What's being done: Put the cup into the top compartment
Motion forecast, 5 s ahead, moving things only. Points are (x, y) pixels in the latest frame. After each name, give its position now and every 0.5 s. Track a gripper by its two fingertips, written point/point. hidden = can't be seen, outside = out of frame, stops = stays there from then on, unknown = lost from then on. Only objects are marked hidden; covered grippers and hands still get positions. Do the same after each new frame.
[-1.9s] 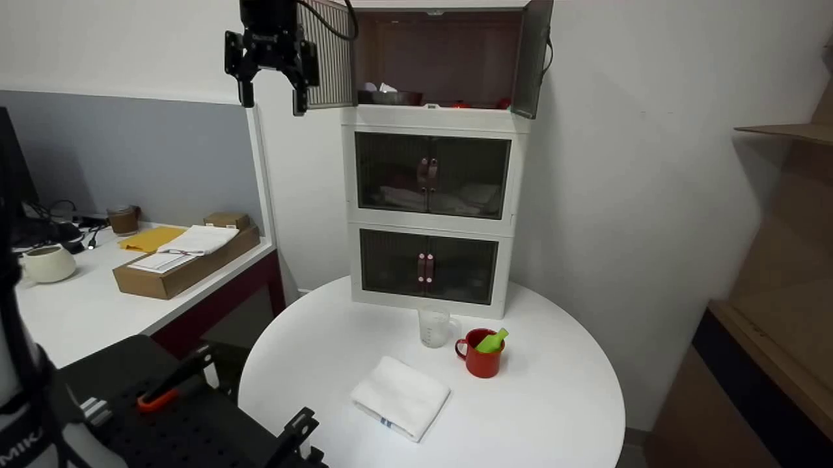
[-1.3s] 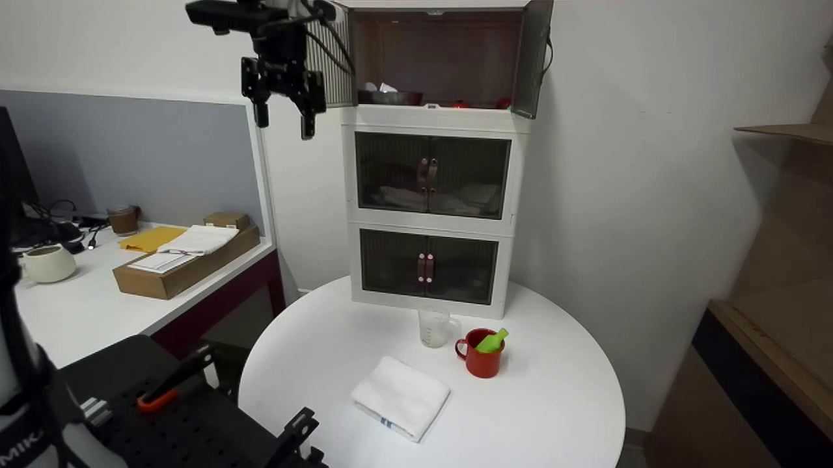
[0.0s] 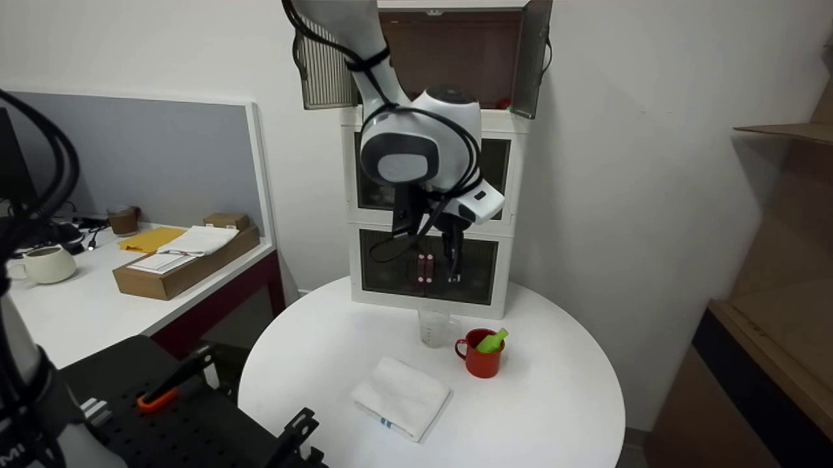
red mug: (482, 354) (482, 354) (482, 354) (482, 354) (482, 354) (482, 354) (483, 353) (484, 352) (467, 330) (447, 303) (426, 258)
green plastic item: (491, 343) (491, 343) (491, 343) (491, 343) (491, 343) (491, 343) (492, 343) (493, 341) (477, 316) (456, 288) (433, 242)
gripper: (455, 280)/(452, 249) (464, 323)/(470, 293) (456, 332)/(462, 305) (461, 342)/(466, 316) (461, 345)/(464, 320) (461, 351)/(464, 327) (463, 352)/(465, 340) (464, 348)/(465, 344) (453, 330)/(453, 326) (428, 303)/(427, 299) (406, 265)/(404, 262)

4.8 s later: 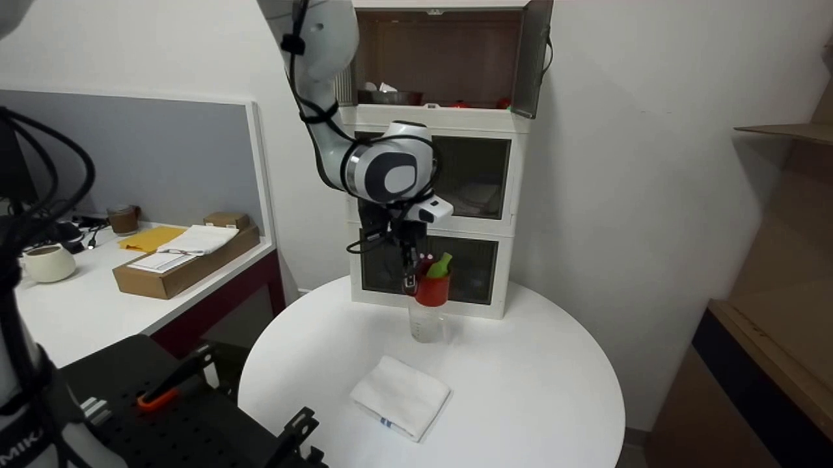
red mug: (431, 283) (419, 220) (410, 176) (408, 129) (414, 96) (424, 81) (431, 76) (435, 75) (448, 87) (454, 97) (457, 100)
green plastic item: (439, 268) (425, 203) (416, 158) (416, 112) (424, 81) (433, 68) (439, 64) (442, 64) (454, 74) (460, 84) (464, 83)
gripper: (411, 285)/(410, 282) (399, 225)/(397, 222) (386, 173)/(384, 169) (387, 134)/(385, 130) (390, 94)/(389, 89) (403, 86)/(402, 81) (409, 71)/(407, 66) (415, 79)/(413, 74) (429, 90)/(428, 86) (435, 101)/(434, 98) (444, 105)/(438, 93)

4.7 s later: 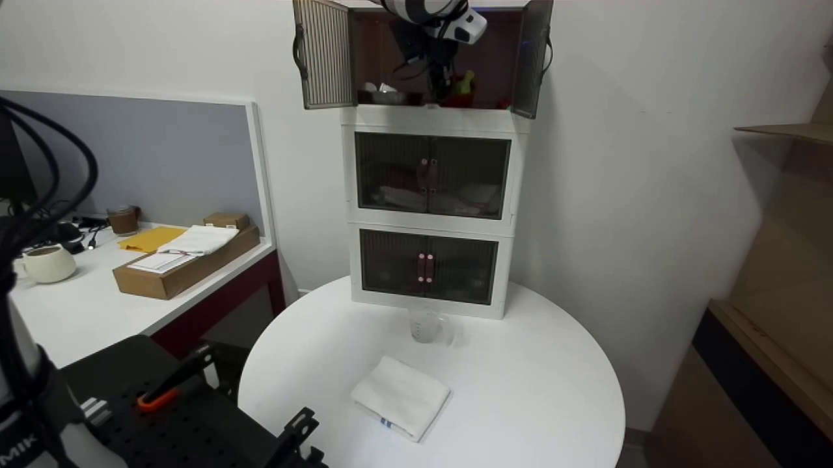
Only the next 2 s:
gripper: (440, 103)/(437, 99) (446, 104)/(437, 87) (437, 98)/(421, 78) (433, 114)/(405, 100) (435, 216)/(396, 203)

